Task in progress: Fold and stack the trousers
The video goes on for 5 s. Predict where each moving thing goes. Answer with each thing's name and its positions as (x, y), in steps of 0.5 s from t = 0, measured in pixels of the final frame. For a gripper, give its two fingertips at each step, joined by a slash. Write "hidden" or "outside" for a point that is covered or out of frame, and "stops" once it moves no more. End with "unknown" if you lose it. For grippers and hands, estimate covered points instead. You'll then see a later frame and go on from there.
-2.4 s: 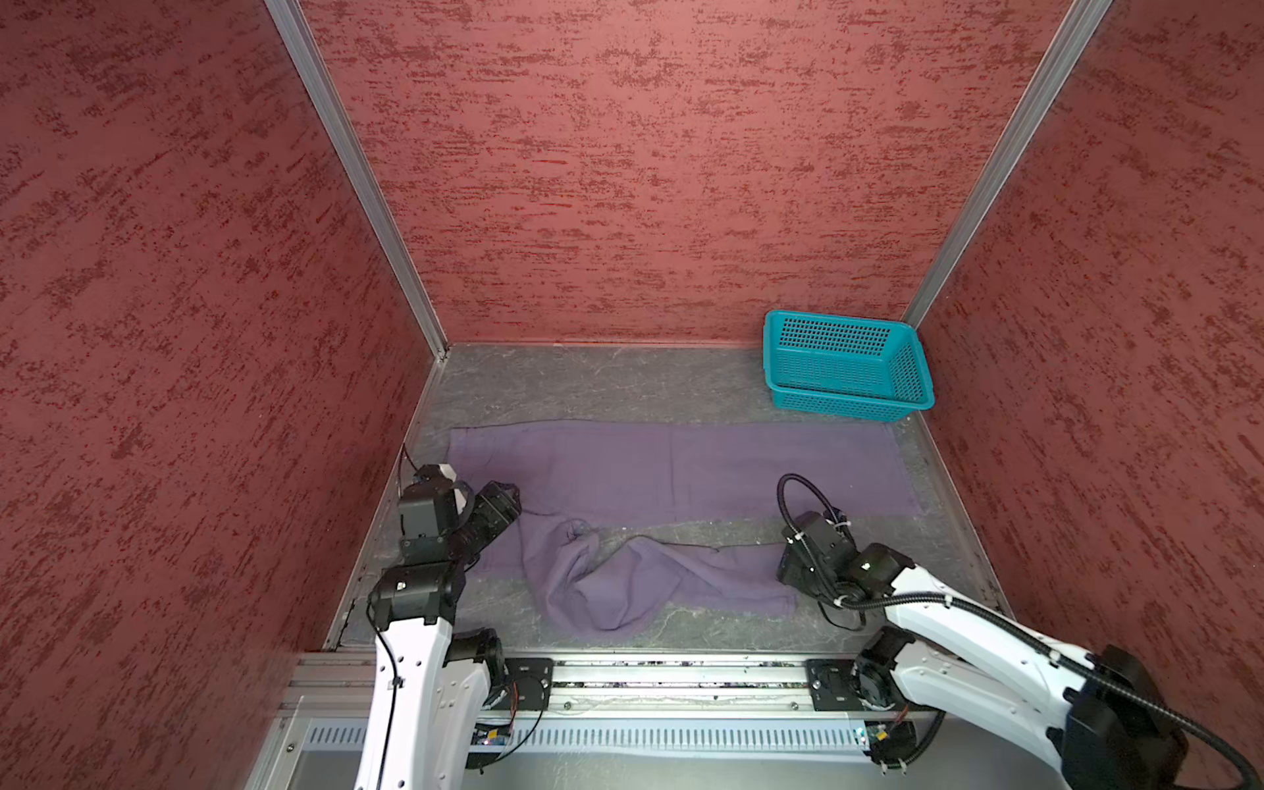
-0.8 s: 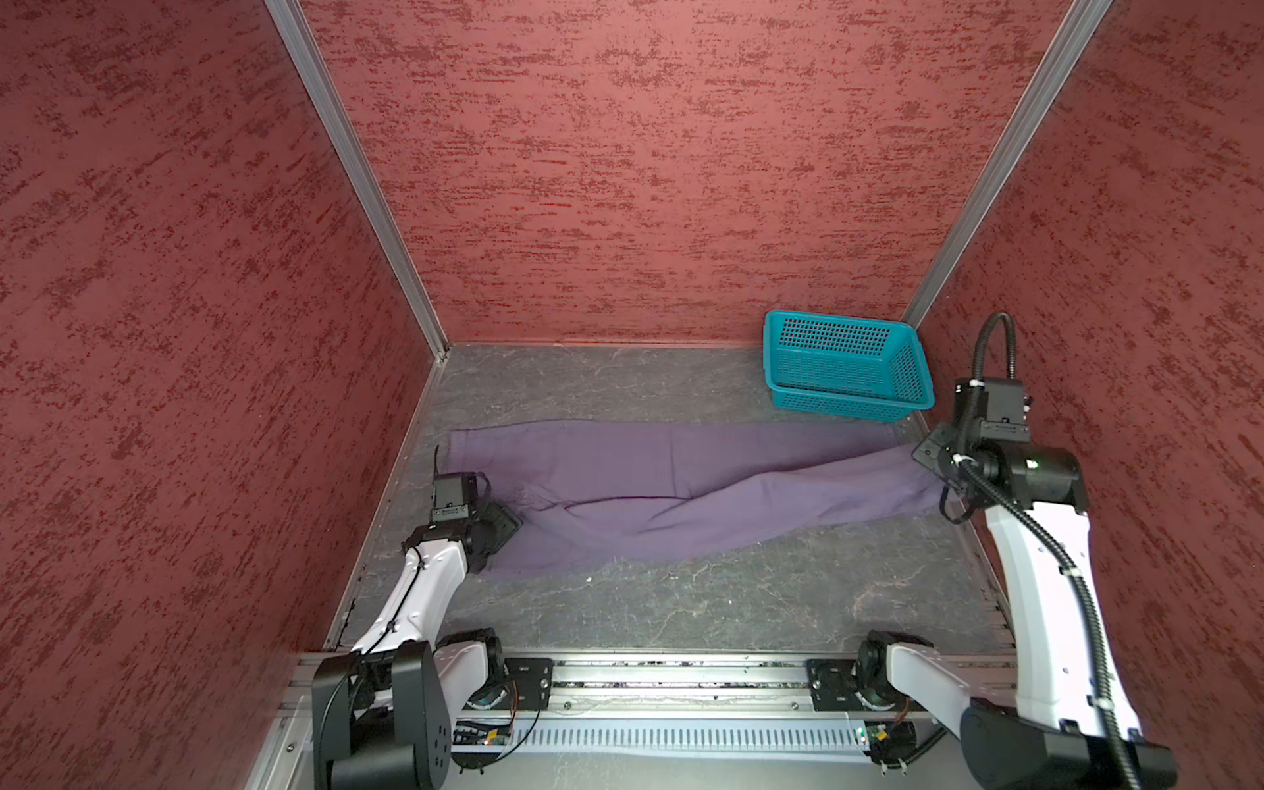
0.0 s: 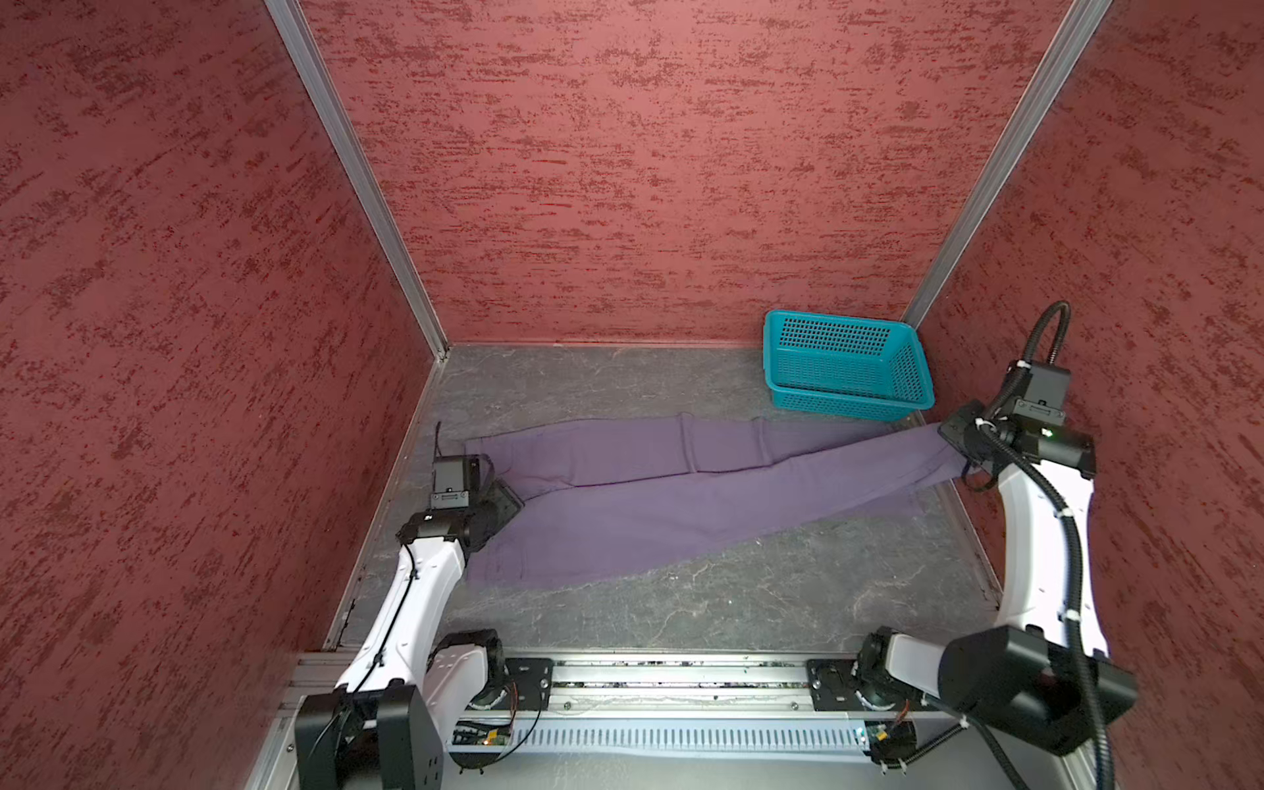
purple trousers: (673, 488) (677, 488) (689, 482) (681, 482) (671, 508) (670, 508) (668, 508) (666, 508) (640, 504) (620, 502) (618, 499)
robot's left gripper: (490, 522)/(516, 497) (548, 536)/(565, 526) (532, 538)/(539, 531) (499, 533)/(503, 525) (486, 528)/(491, 521) (606, 522)/(622, 517) (621, 554)/(656, 548) (638, 556)/(647, 554) (570, 531)/(571, 531) (544, 537)/(544, 537) (545, 537)/(545, 537)
robot's right gripper: (964, 435)/(966, 436) (962, 429)/(964, 430) (979, 397)/(980, 399) (963, 427)/(964, 429) (919, 480)/(941, 500) (845, 519)/(845, 519) (790, 549)/(822, 557) (761, 565)/(797, 570) (762, 554)/(799, 560) (764, 561)/(790, 565) (775, 568)/(776, 568)

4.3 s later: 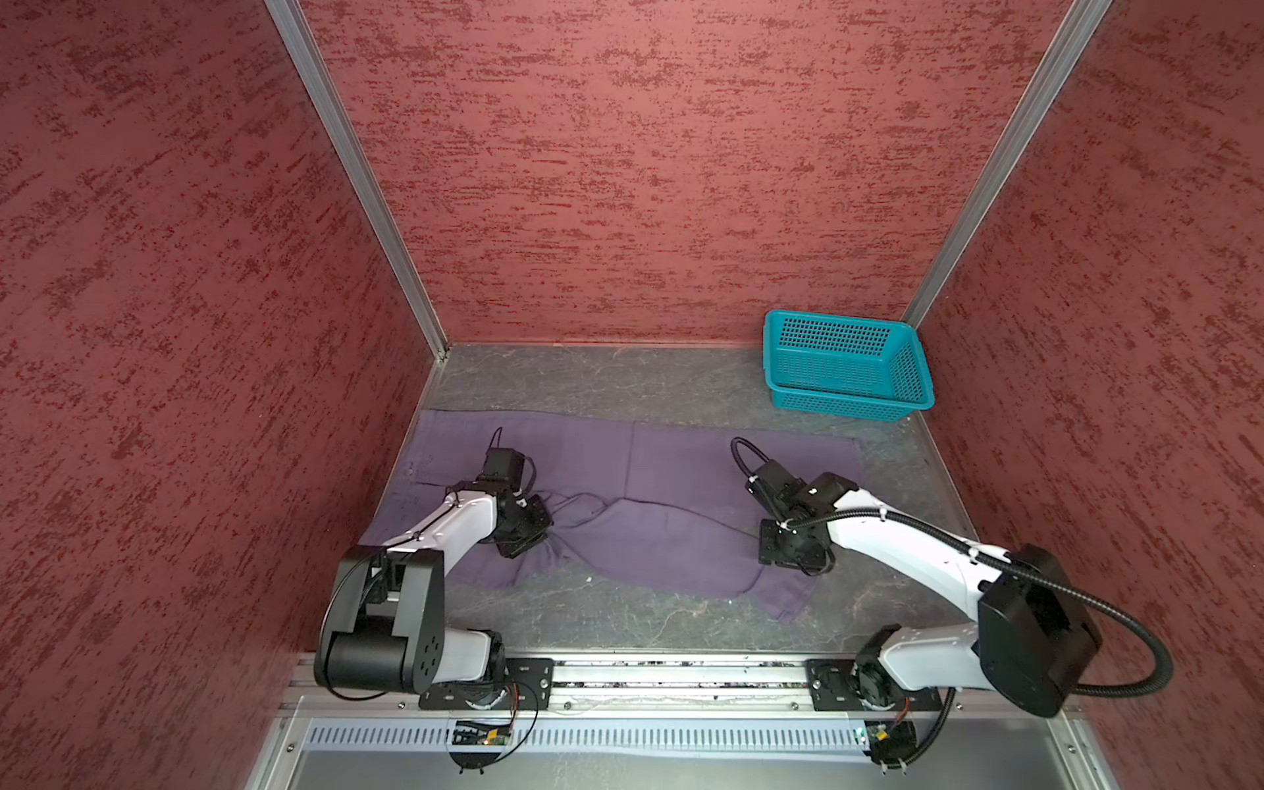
robot's left gripper: (544, 537)/(545, 537) (544, 537)/(545, 537) (550, 515)/(551, 514) (561, 550)/(561, 550) (558, 548)/(574, 534) (578, 486)/(600, 474) (593, 480)/(614, 470) (600, 466)/(621, 455) (608, 435)/(628, 424) (583, 434)/(609, 419) (516, 516)/(545, 492)
robot's right gripper: (765, 559)/(793, 563) (766, 568)/(779, 570) (805, 439)/(806, 439) (846, 555)/(847, 555) (864, 538)/(867, 541) (870, 482)/(881, 490) (833, 502)/(833, 502) (820, 484)/(820, 484) (815, 445)/(815, 445) (794, 452)/(814, 458) (792, 519)/(819, 522)

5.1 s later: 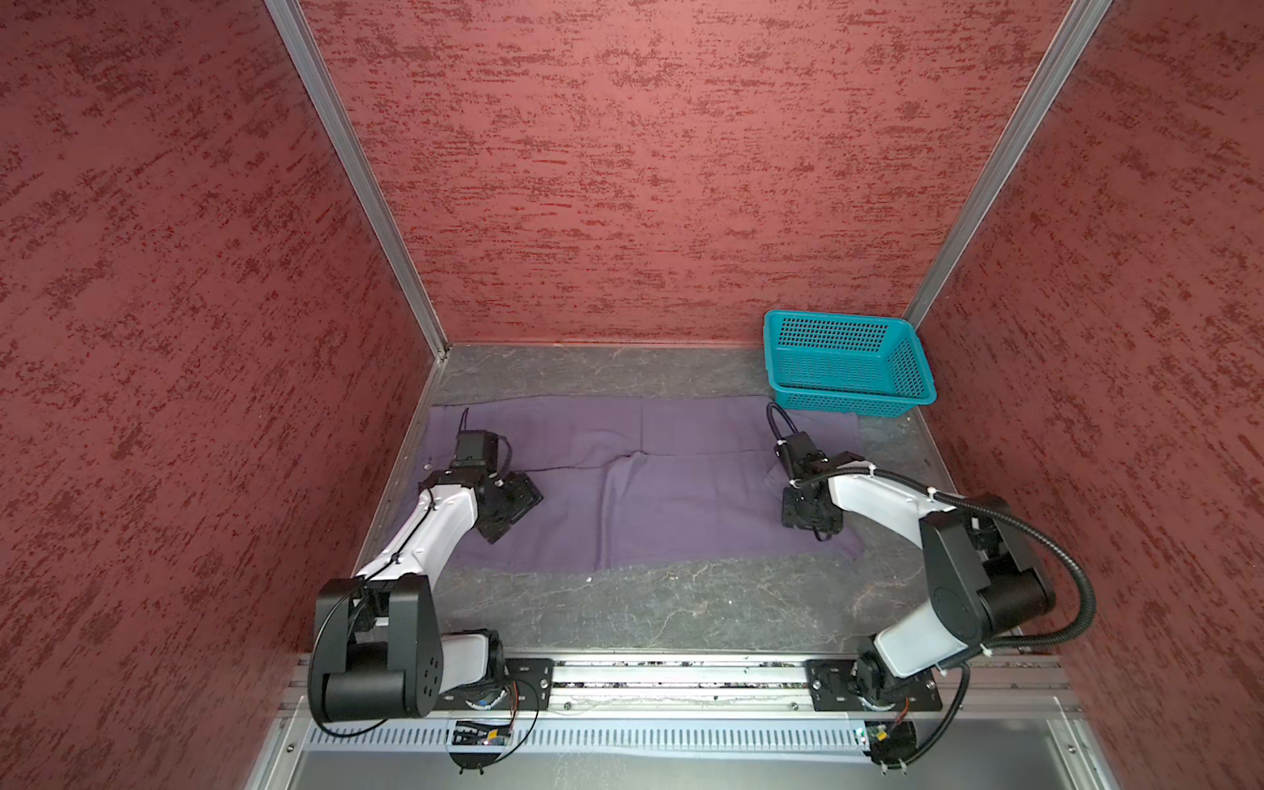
purple trousers: (632, 482) (632, 482) (628, 482) (628, 483) (634, 489) (644, 495) (654, 500) (656, 500) (663, 496) stops
robot's left gripper: (510, 524)/(539, 498) (496, 540)/(521, 515) (485, 534)/(485, 534) (464, 532)/(464, 532) (450, 530)/(450, 530) (470, 529)/(470, 529) (488, 542)/(490, 537) (480, 511)/(496, 484) (481, 515)/(499, 486) (481, 524)/(498, 497) (482, 527)/(496, 503)
robot's right gripper: (793, 520)/(820, 524) (821, 515)/(822, 515) (825, 472)/(825, 472) (860, 459)/(860, 459) (882, 476)/(882, 476) (902, 536)/(902, 536) (907, 535)/(915, 547) (812, 505)/(812, 505) (816, 525)/(816, 525) (856, 501)/(856, 501) (852, 512)/(852, 512)

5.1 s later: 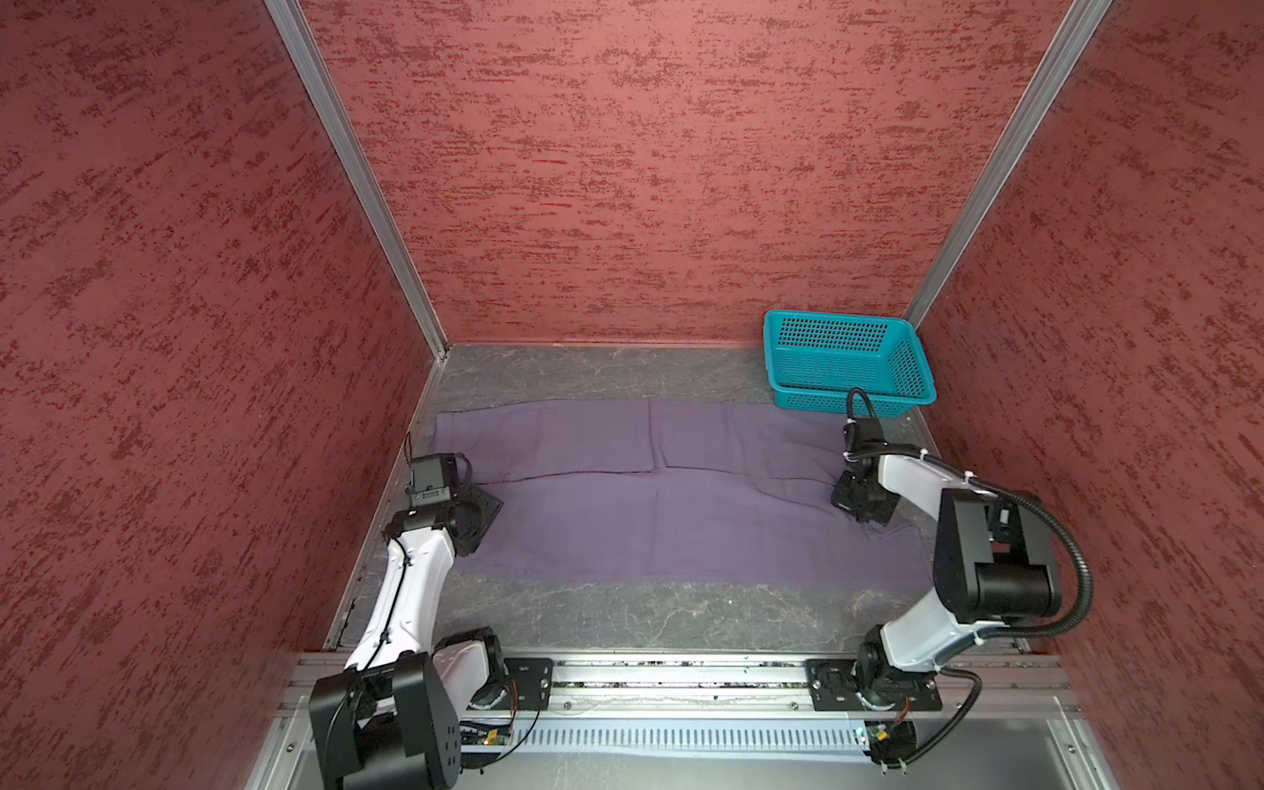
robot's left gripper: (479, 528)/(494, 504) (463, 544)/(474, 519) (455, 516)/(472, 484) (467, 494)/(485, 465) (469, 501)/(486, 472) (453, 494)/(472, 462) (436, 564)/(454, 522) (438, 573)/(455, 531) (444, 538)/(450, 521) (451, 525)/(453, 517) (448, 527)/(457, 501)
robot's right gripper: (860, 513)/(860, 513) (905, 444)/(909, 447) (848, 455)/(871, 473) (869, 457)/(871, 459) (901, 464)/(901, 465) (895, 458)/(913, 475) (872, 470)/(915, 504) (876, 487)/(915, 526) (914, 542)/(940, 594) (926, 578)/(943, 629) (936, 598)/(936, 598)

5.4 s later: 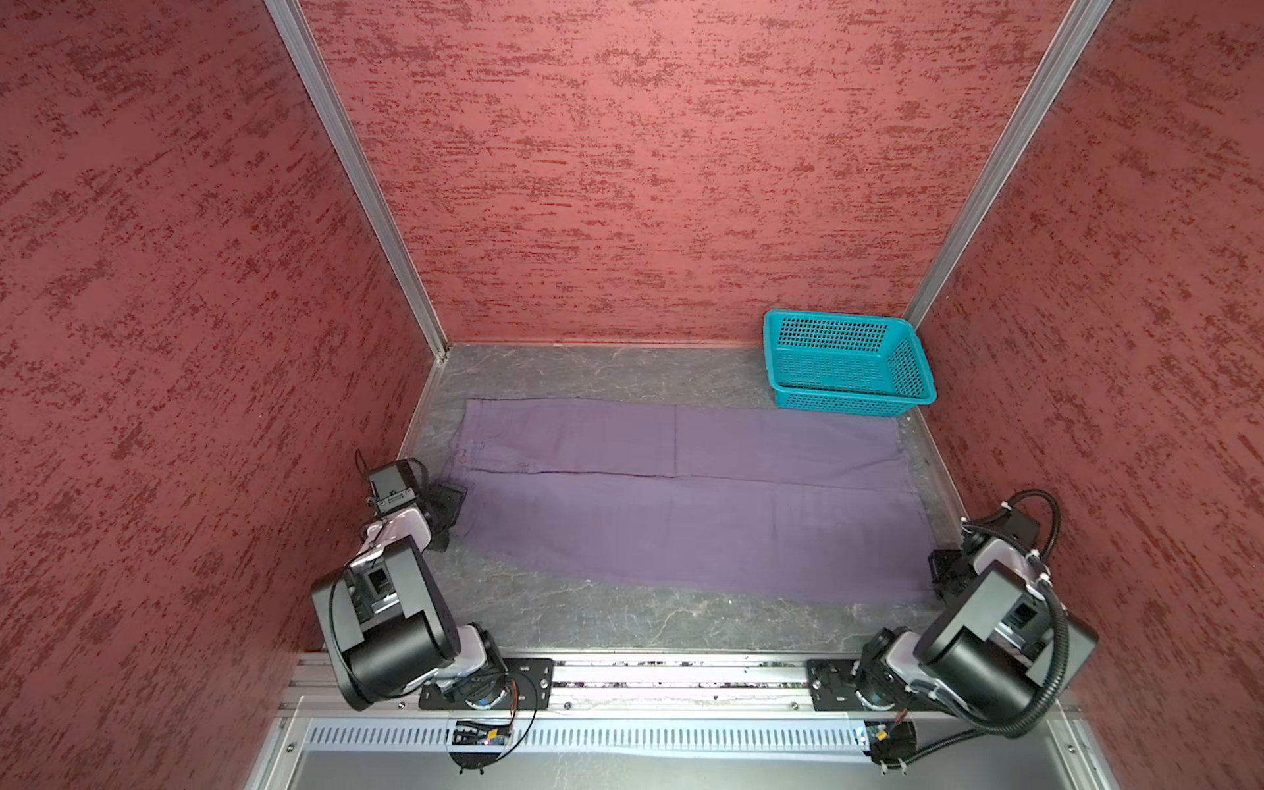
purple trousers: (691, 500) (688, 497) (685, 490) (678, 489) (666, 488) (669, 488) (669, 490) (667, 489) (662, 488) stops
robot's left gripper: (446, 529)/(459, 494) (453, 517)/(454, 516) (390, 514)/(390, 512) (379, 494)/(379, 493) (376, 499)/(376, 498) (371, 509)/(371, 508) (366, 520)/(366, 519) (379, 510)/(380, 509) (390, 494)/(391, 493) (398, 483)/(398, 482) (410, 481)/(410, 480)
robot's right gripper: (939, 593)/(939, 593) (940, 590)/(941, 590) (959, 554)/(959, 555) (955, 490)/(955, 490) (958, 472)/(958, 472) (979, 470)/(979, 471) (983, 473)/(983, 474) (963, 471)/(963, 472) (931, 445)/(931, 446) (904, 430)/(905, 431) (884, 444)/(884, 445)

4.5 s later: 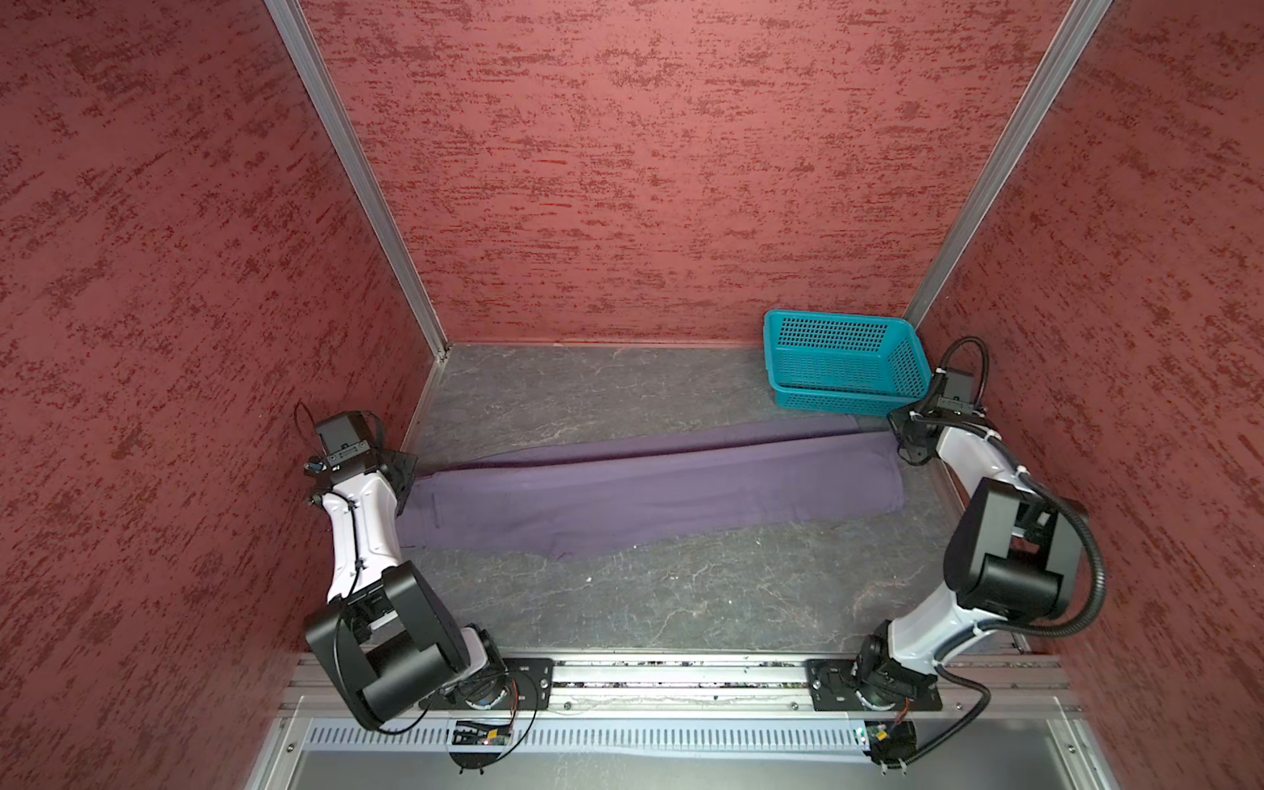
purple trousers: (656, 486) (652, 486) (642, 480) (641, 480) (638, 480) (637, 480) (635, 479) (625, 479) (612, 482) (596, 484) (587, 482)
robot's left gripper: (398, 483)/(398, 482) (410, 481)/(410, 480) (400, 447)/(418, 416) (424, 431)/(442, 404) (570, 414)/(596, 402) (671, 458)/(699, 455) (681, 463)/(708, 459) (680, 466)/(707, 462) (605, 481)/(632, 471) (605, 493)/(631, 481) (609, 497)/(634, 485)
robot's right gripper: (904, 430)/(905, 431) (884, 444)/(884, 445) (873, 409)/(878, 427) (863, 423)/(870, 440) (853, 474)/(867, 486) (848, 492)/(877, 513) (855, 483)/(867, 491) (867, 472)/(870, 473) (823, 405)/(825, 406) (702, 432)/(704, 432) (666, 467)/(668, 466)

